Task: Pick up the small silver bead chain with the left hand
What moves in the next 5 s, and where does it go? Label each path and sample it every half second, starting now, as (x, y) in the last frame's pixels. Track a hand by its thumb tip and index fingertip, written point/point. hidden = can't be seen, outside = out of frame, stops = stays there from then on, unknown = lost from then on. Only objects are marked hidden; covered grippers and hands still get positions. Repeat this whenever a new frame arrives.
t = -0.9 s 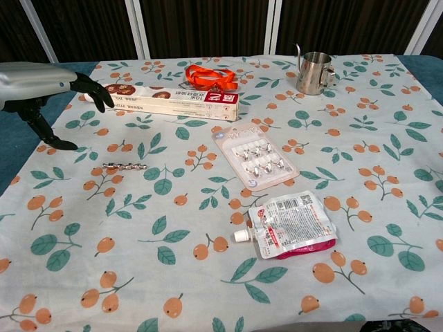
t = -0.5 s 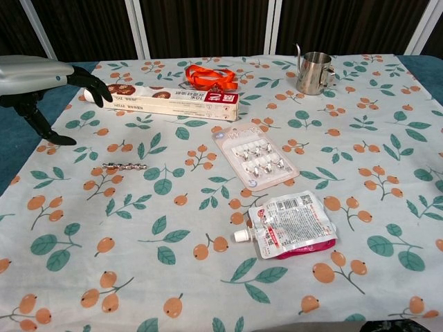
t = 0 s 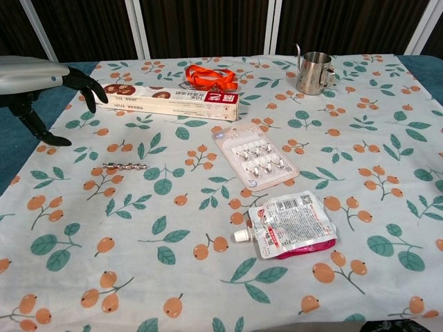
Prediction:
small silver bead chain: (125, 166) (125, 166) (125, 166) (125, 166) (125, 166) (125, 166) (123, 165) (123, 162) (125, 158) (127, 152) (129, 141)
left robot hand: (70, 143)/(93, 112) (73, 164)/(90, 138) (93, 176)/(102, 157) (105, 172)/(106, 161) (115, 170)/(112, 160) (114, 170)/(108, 163) (112, 169)/(105, 163) (112, 164)/(106, 158) (114, 159)/(108, 154) (117, 151)/(111, 146) (120, 139)/(113, 135)

